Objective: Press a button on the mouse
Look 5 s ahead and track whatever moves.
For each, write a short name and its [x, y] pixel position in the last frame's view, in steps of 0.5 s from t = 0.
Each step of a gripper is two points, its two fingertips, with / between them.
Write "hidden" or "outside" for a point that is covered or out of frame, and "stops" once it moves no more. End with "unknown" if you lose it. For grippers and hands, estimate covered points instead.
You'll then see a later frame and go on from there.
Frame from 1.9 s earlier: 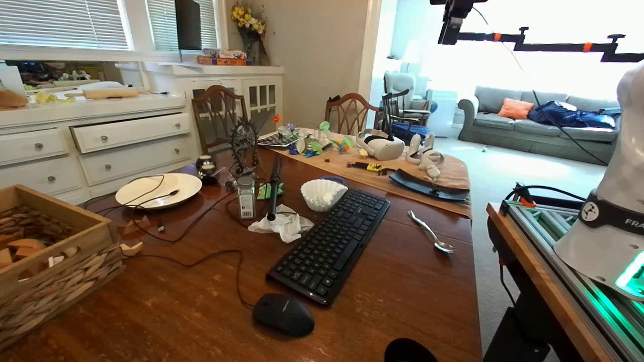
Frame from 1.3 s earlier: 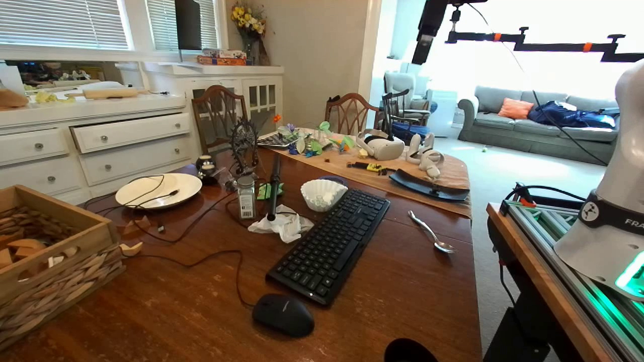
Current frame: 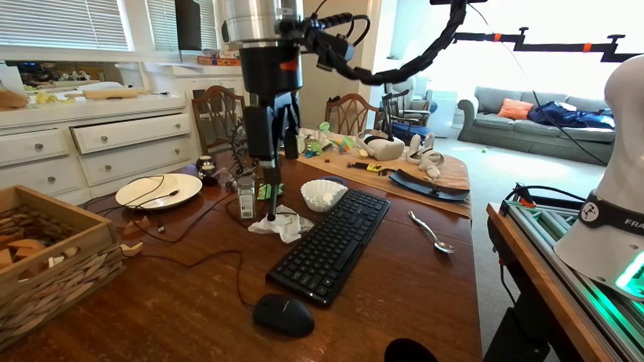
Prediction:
gripper: [291, 158]/[275, 180] [278, 182]/[254, 211] [254, 200]/[226, 223] [261, 215]/[236, 241] [270, 263]/[261, 277] [276, 292]/[276, 292] [273, 298]/[273, 298] [273, 308]/[273, 308] [270, 304]/[270, 304] stops

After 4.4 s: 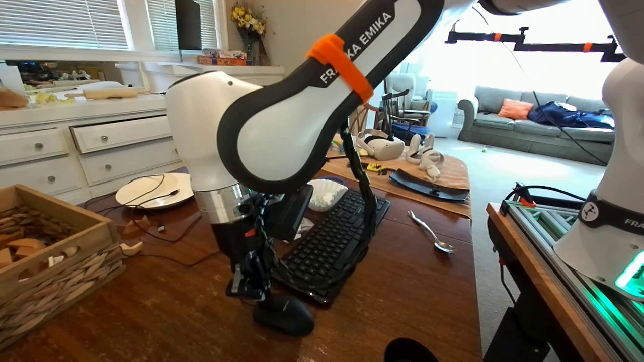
gripper: [267, 303]/[267, 304] [266, 306]/[266, 307] [264, 308]/[264, 308] [263, 308]/[263, 309] [258, 307]/[258, 307] [249, 303]/[249, 303] [262, 304]/[262, 305] [265, 308]/[265, 308] [264, 310]/[264, 310] [246, 297]/[246, 298] [245, 250]/[229, 271]

